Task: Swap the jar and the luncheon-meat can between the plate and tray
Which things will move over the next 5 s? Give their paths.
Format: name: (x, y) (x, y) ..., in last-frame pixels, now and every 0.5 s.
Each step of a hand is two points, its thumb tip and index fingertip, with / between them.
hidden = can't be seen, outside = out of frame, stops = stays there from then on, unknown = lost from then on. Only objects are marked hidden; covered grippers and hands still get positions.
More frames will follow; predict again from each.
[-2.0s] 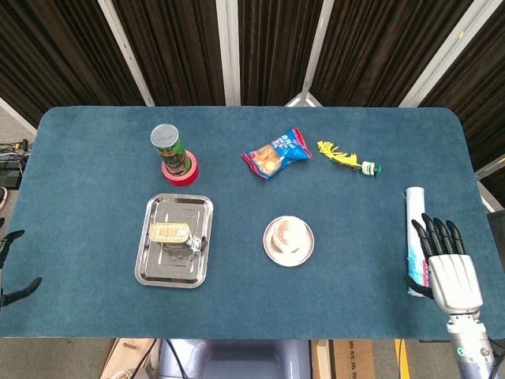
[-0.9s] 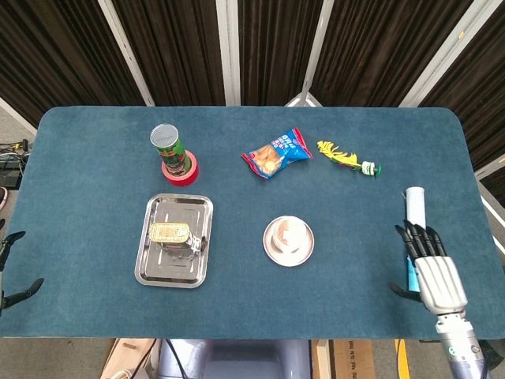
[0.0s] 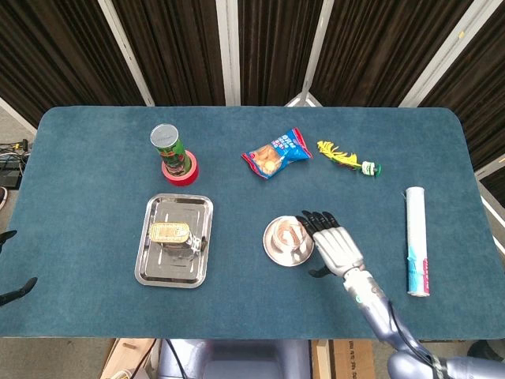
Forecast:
small clear jar with orange-brown contents: (289, 235) (289, 235) (286, 237) (258, 219) (243, 215) stops
rectangular luncheon-meat can: (170, 235) (170, 235) (170, 235) (170, 235) (170, 235) (170, 235) (170, 235) (170, 235) (171, 235) (172, 234) (190, 238)
left robot hand: (36, 278)/(17, 231) (32, 276)/(11, 230) (32, 276)/(10, 230) (21, 274)/(0, 228) (13, 272)/(0, 226) (27, 267)/(9, 218) (72, 258)/(61, 202) (135, 258)/(140, 204) (164, 257)/(172, 210) (169, 250)/(178, 216) (187, 252)/(198, 223)
right robot hand: (309, 272)/(296, 216) (300, 260)/(285, 208) (290, 256)/(281, 220) (264, 236)/(253, 198) (249, 230)/(238, 194) (280, 238)/(267, 184) (351, 273)/(348, 215) (374, 290)/(378, 233) (375, 288)/(383, 232) (378, 285)/(388, 229) (382, 283)/(393, 226)

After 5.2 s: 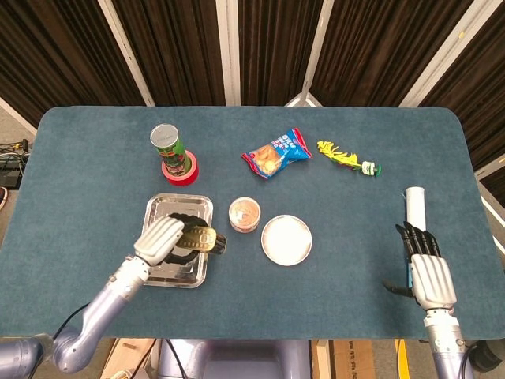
small clear jar with orange-brown contents: (245, 215) (245, 215) (245, 215) (245, 215) (245, 215) (245, 215) (243, 212) (233, 205) (195, 212) (168, 225) (165, 230)
rectangular luncheon-meat can: (199, 240) (240, 256) (244, 259) stops
left robot hand: (195, 254)/(207, 225) (234, 268)/(248, 239) (231, 277)/(247, 241) (233, 271)/(251, 226) (234, 230)/(242, 183) (240, 233)/(247, 187) (243, 230)/(252, 192) (238, 221)/(246, 187) (203, 226)/(208, 193) (175, 240)/(179, 203) (168, 251)/(172, 201)
right robot hand: (383, 282)/(395, 225) (389, 279)/(404, 223) (391, 277)/(407, 222) (393, 276)/(410, 221) (394, 275)/(411, 220) (392, 276)/(409, 221) (391, 276)/(408, 221) (389, 276)/(407, 221) (387, 277)/(405, 222) stops

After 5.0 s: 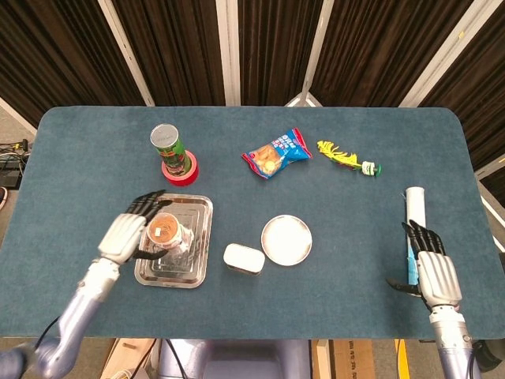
rectangular luncheon-meat can: (244, 259) (244, 259) (244, 259) (244, 259) (244, 259) (243, 258) (245, 252) (260, 241) (281, 234) (287, 236) (288, 238)
left robot hand: (167, 252)/(172, 201) (71, 271)/(55, 221) (58, 267)/(36, 219) (52, 264)/(28, 217) (49, 262)/(24, 217) (47, 260)/(23, 219) (45, 259)/(22, 221) (45, 259)/(22, 221) (45, 259)/(22, 222) (45, 259)/(23, 224) (46, 260)/(26, 226)
right robot hand: (387, 279)/(402, 223) (323, 299)/(318, 237) (268, 296)/(257, 236) (250, 283)/(242, 230) (247, 276)/(242, 234) (244, 273)/(243, 238) (247, 267)/(249, 235) (261, 255)/(265, 223) (279, 247)/(286, 218) (284, 249)/(290, 219) (304, 252)/(310, 210)

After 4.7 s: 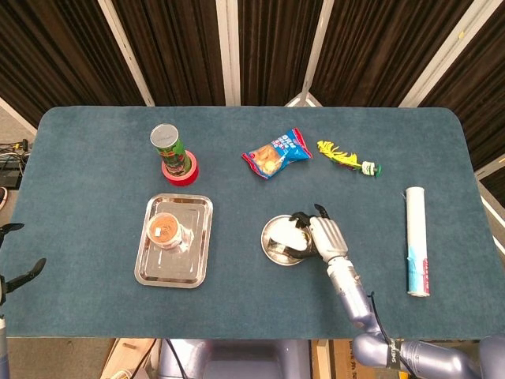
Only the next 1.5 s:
left robot hand: (45, 259)/(24, 225) (47, 261)/(27, 227) (52, 270)/(35, 232) (52, 281)/(35, 234)
right robot hand: (285, 250)/(290, 219) (317, 254)/(323, 204) (363, 261)/(374, 204) (391, 278)/(395, 222)

